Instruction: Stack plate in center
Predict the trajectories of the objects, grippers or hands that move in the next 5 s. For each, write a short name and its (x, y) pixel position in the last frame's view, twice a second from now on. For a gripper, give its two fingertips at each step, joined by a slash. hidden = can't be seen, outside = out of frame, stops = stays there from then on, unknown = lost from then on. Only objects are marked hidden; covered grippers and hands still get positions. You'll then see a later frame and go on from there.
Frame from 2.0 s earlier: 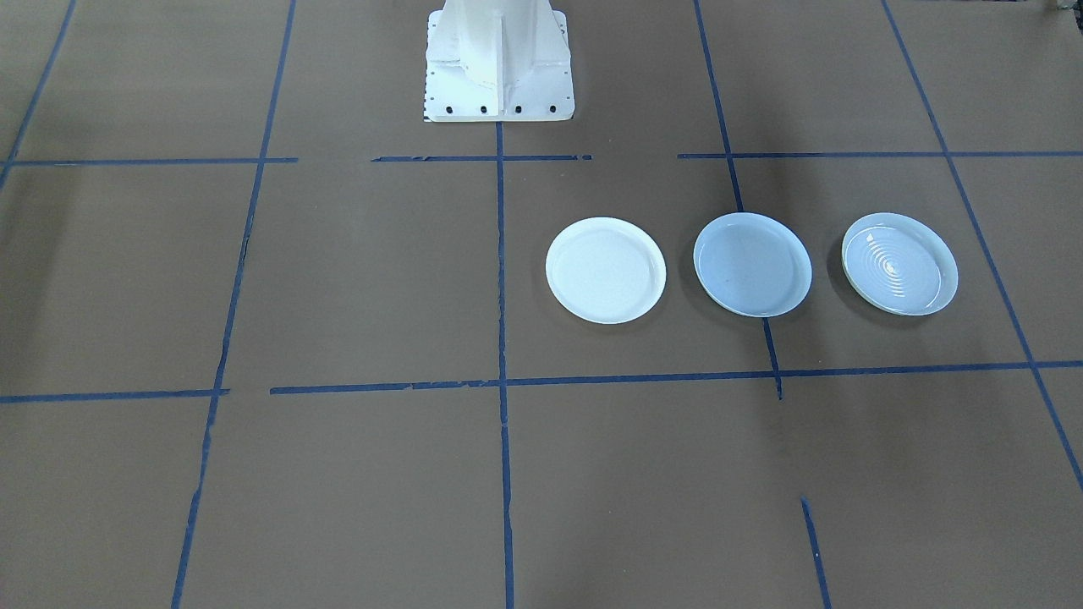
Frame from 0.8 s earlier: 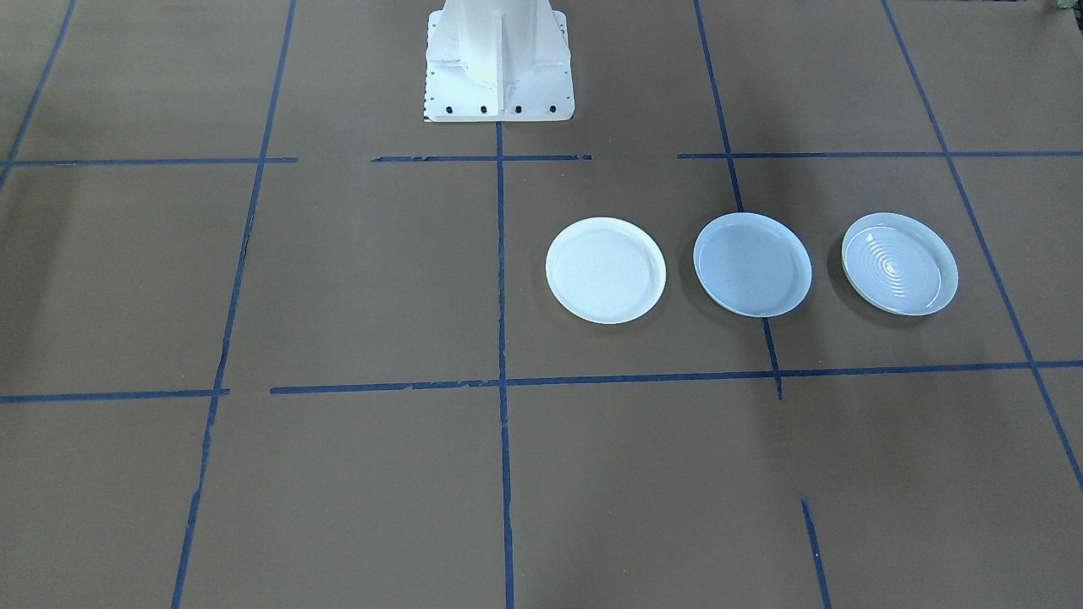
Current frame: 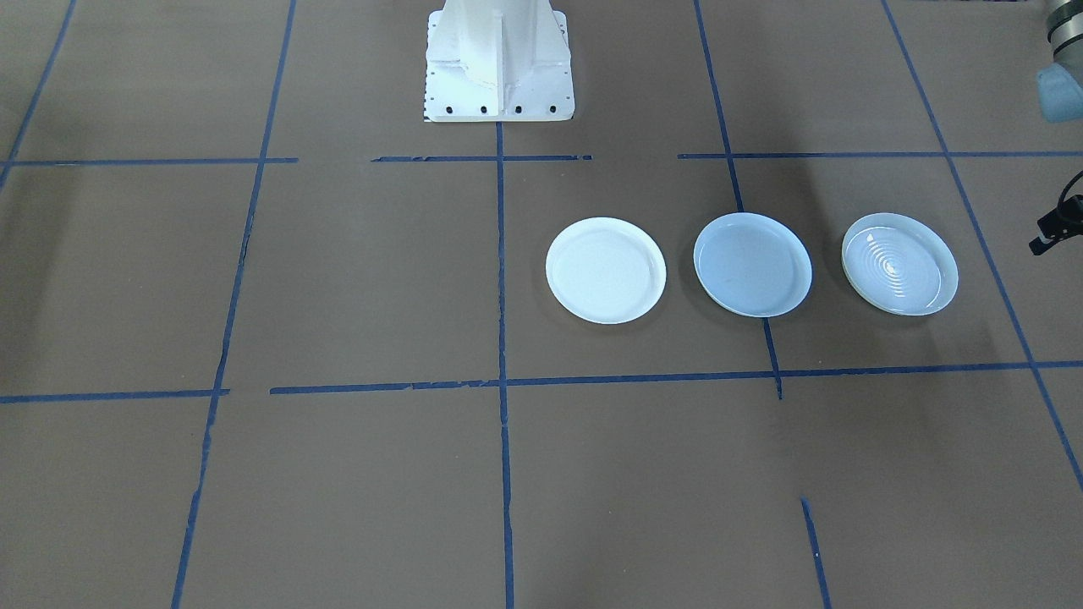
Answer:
pale blue plate: (899, 264) (899, 264) (899, 264) (899, 264) (898, 264) (896, 263) (894, 262) (859, 261) (801, 260) (755, 259) (754, 261)
black robot gripper: (1031, 245)/(1036, 254) (984, 252)/(990, 259) (937, 258)/(944, 265) (937, 259)/(942, 264) (940, 256)/(944, 262) (939, 252)/(943, 258) (938, 247)/(943, 254) (904, 243)/(909, 250) (847, 239)/(852, 245) (789, 232)/(795, 239) (726, 216)/(732, 224)

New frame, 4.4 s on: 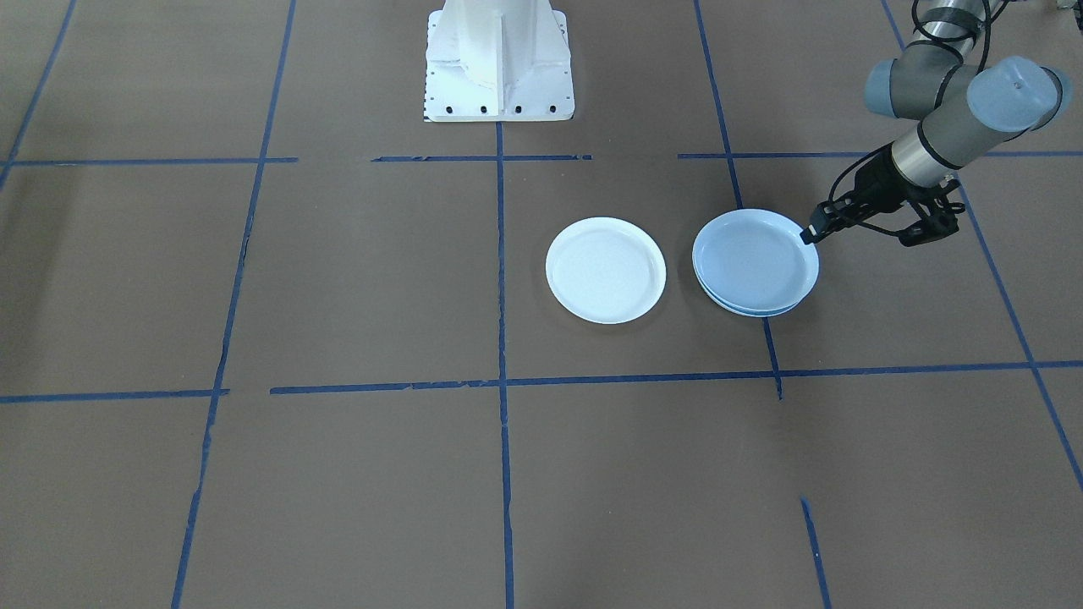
white plate: (606, 271) (606, 271) (606, 271) (606, 271) (606, 271) (606, 271) (593, 248) (607, 224) (688, 219) (727, 231) (751, 248)
black robot gripper: (802, 235)/(807, 242) (739, 219)/(744, 227) (675, 203)/(682, 212) (645, 203)/(652, 212) (638, 214)/(645, 222) (630, 225)/(637, 232) (625, 211)/(631, 217) (651, 194)/(656, 201) (734, 197)/(739, 204) (773, 211)/(778, 218) (796, 229)/(801, 236)

